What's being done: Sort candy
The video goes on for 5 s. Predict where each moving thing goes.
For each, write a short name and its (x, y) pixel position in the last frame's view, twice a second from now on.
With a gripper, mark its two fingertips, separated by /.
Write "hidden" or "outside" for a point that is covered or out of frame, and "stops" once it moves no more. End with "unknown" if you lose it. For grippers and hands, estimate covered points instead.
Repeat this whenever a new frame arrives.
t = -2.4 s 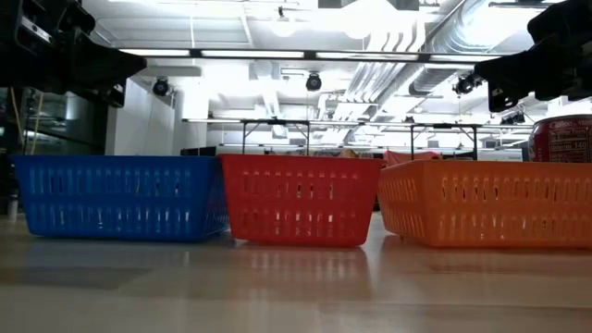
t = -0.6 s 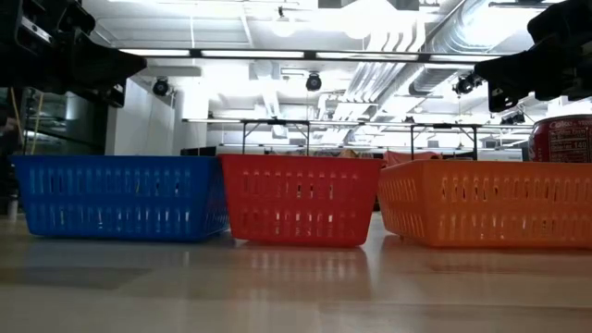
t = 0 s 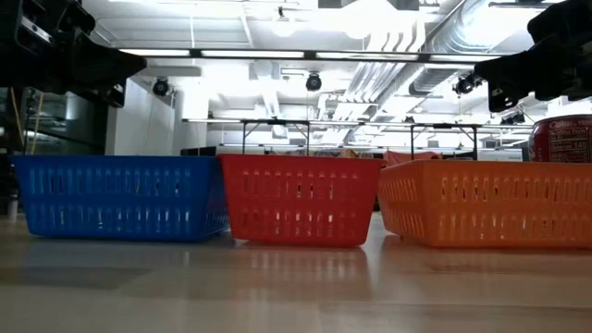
red and white candy packet: hidden hidden hidden hidden hidden hidden hidden (400, 75) (377, 40) (304, 120) (300, 185)
robot's right gripper: (476, 72)/(476, 72) (476, 72)/(476, 72) (476, 72)/(476, 72) outside (409, 127)/(413, 130) (414, 199)/(436, 203) (435, 219)/(444, 219) (398, 120)/(398, 120) (373, 39)/(373, 39) (310, 134)/(310, 134) (301, 181)/(301, 181)

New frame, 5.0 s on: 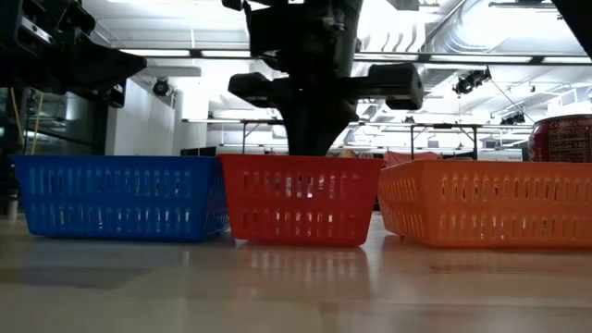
red and white candy packet: (301, 190) (293, 222) stops
robot's left gripper: (144, 64)/(144, 64) (144, 64)/(144, 64) (144, 64)/(144, 64) (144, 64)/(144, 64) (143, 34)/(143, 34) (169, 63)/(169, 56) (155, 132)/(167, 125) (146, 180)/(144, 181) (144, 202)/(134, 203) (138, 195)/(138, 195) (217, 94)/(217, 94)
robot's right gripper: (300, 181)/(299, 181) (338, 177)/(305, 173) (340, 91)/(337, 96) (374, 55)/(375, 59) (429, 7)/(429, 8) (457, 82)/(457, 82) (459, 104)/(459, 104) (439, 95)/(439, 95) (432, 91)/(432, 92) stops

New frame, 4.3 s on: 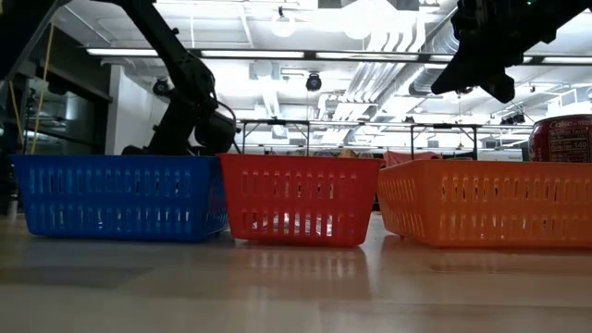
red candy packet: hidden hidden hidden (303, 104) (288, 143) (284, 190) (285, 211) stops
robot's left gripper: (136, 204)/(132, 204) (192, 140)/(192, 140) (259, 55)/(259, 55) (311, 88)/(311, 88) (284, 153)/(284, 153) (297, 106)/(281, 103) (254, 45)/(254, 24) (216, 15)/outside (215, 12)/outside (216, 15)/outside (213, 5)/outside
robot's right gripper: (432, 91)/(432, 91) (432, 91)/(432, 91) (431, 90)/(431, 90) (436, 92)/(436, 92) (437, 92)/(437, 92) (434, 60)/(434, 71) outside/(567, 25) outside outside outside outside

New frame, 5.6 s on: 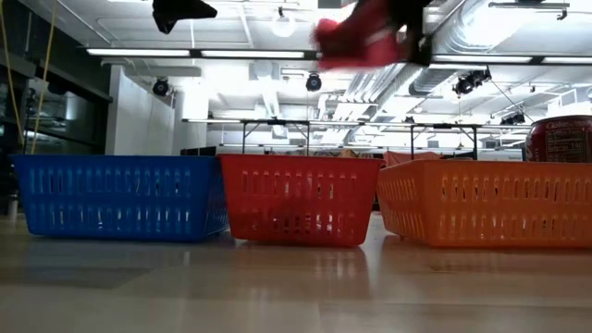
red candy packet: (359, 38) (308, 139) (298, 203) (298, 203) (298, 203) (298, 203) (298, 203) (298, 203) (298, 203) (298, 203) hidden
red candy packet: hidden hidden hidden hidden hidden hidden hidden hidden hidden (310, 123) (310, 158)
robot's left gripper: (216, 13)/outside (215, 14)/outside (214, 12)/outside (207, 92)/(216, 84) (157, 185)/(167, 188) (159, 207)/(168, 211) (166, 200)/(166, 200) (237, 96)/(237, 96) (266, 78)/(266, 78) (307, 139)/(307, 139) (302, 155)/(298, 158)
robot's right gripper: (339, 39)/(339, 39) (297, 134)/(299, 137) (298, 77)/(315, 114) outside/(367, 27) (361, 8)/(374, 34) (358, 17)/(372, 43) (361, 8)/(375, 37) outside/(372, 29) outside/(372, 15) outside/(372, 16) outside/(372, 18)

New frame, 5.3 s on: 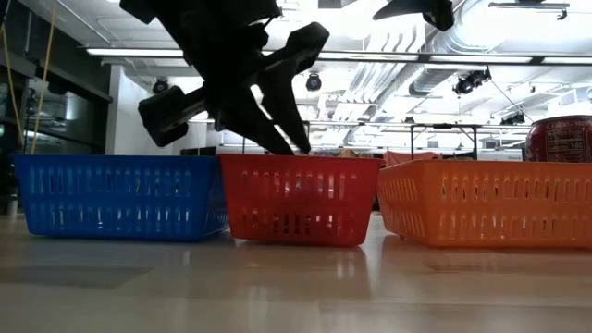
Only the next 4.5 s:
red candy packet: (311, 179) (311, 191) stops
red candy packet: hidden hidden hidden hidden hidden hidden hidden (364, 95) (361, 50) (320, 39)
robot's left gripper: (307, 150)/(296, 157) (308, 105)/(293, 115) (253, 32)/(257, 23) (228, 59)/(234, 48) (220, 62)/(228, 58) (215, 71)/(223, 68) (218, 70)/(226, 67) (226, 67)/(232, 59) (236, 53)/(241, 37) (239, 44)/(244, 27)
robot's right gripper: outside/(372, 18) outside/(373, 15) (372, 2)/(383, 26) (392, 98)/(411, 108) (380, 174)/(399, 177) (387, 212)/(406, 213) (386, 196)/(387, 196) (344, 106)/(344, 106) (367, 59)/(367, 60) (319, 32)/(319, 32)

